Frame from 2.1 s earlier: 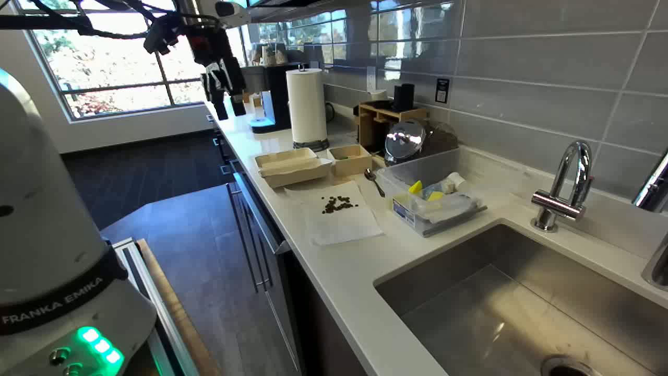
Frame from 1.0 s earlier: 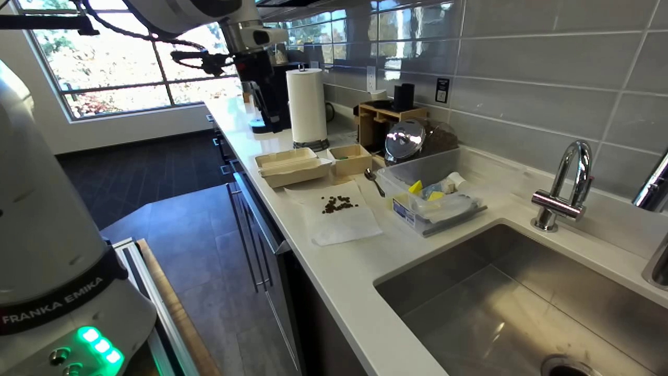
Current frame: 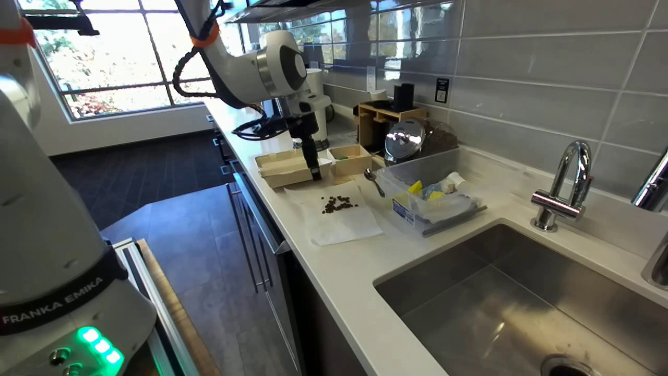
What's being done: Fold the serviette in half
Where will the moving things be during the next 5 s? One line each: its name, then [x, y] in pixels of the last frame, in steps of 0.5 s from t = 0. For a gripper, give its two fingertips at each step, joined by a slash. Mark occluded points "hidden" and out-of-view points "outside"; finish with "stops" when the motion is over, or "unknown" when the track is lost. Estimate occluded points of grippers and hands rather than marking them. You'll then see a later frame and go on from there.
gripper: [319, 178]/[317, 168] [323, 184]/[319, 174] [320, 185]/[316, 173] [323, 194]/[315, 179] [323, 195]/[316, 181] [324, 195]/[316, 182] [328, 199]/[320, 186] [329, 196]/[322, 182] [333, 198]/[326, 186] [327, 198]/[319, 186] [326, 197]/[319, 186]

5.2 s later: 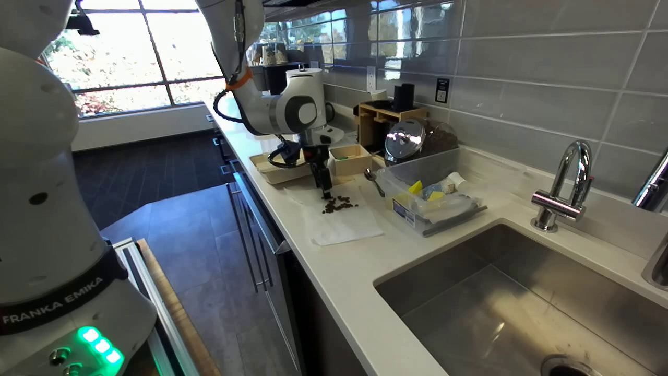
white paper serviette: [334, 210] [334, 210] [334, 211] [335, 213] [337, 216] [339, 219] stops
gripper: [328, 198]/[320, 187] [328, 197]/[321, 188] [330, 197]/[324, 189] [337, 200]/[331, 191] [335, 201]/[333, 192] [332, 201]/[333, 194] [333, 203]/[332, 197] [334, 207]/[332, 201] [337, 207]/[333, 200] [345, 209]/[339, 201] [346, 214]/[340, 202]

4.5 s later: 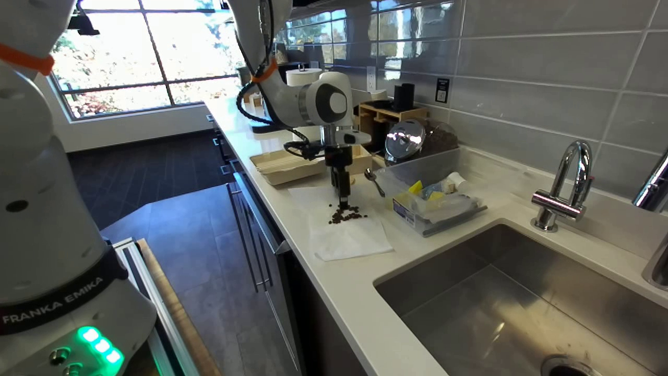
gripper: [345, 209]/[339, 201] [346, 214]/[340, 202] [344, 213]/[337, 197] [343, 215]/[335, 199] [346, 218]/[336, 201] [354, 222]/[342, 205] [354, 222]/[342, 204] [358, 223]/[345, 204] [350, 221]/[336, 202] stops

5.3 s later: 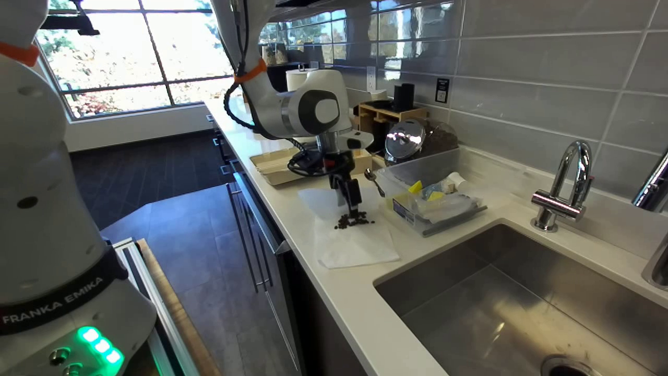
white paper serviette: [350, 226] [352, 226] [356, 228] [356, 233] [356, 237] [356, 238] [356, 239] [356, 239] [355, 238] stops
gripper: [355, 216]/[342, 205] [359, 216]/[349, 204] [366, 220]/[358, 203] [361, 233]/[355, 211] [363, 236]/[355, 212] [370, 246]/[359, 219] [369, 253]/[357, 226] [370, 258]/[357, 231] [370, 257]/[356, 233] [370, 257]/[357, 234] [363, 243]/[354, 223]

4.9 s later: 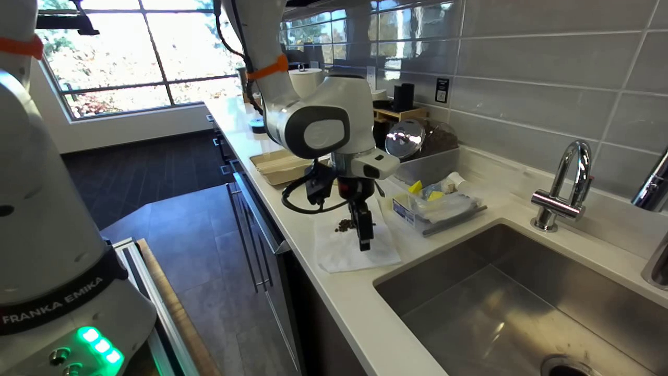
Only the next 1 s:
gripper: [366, 248]/[357, 227] [346, 214]/[339, 197] [343, 194]/[337, 179]

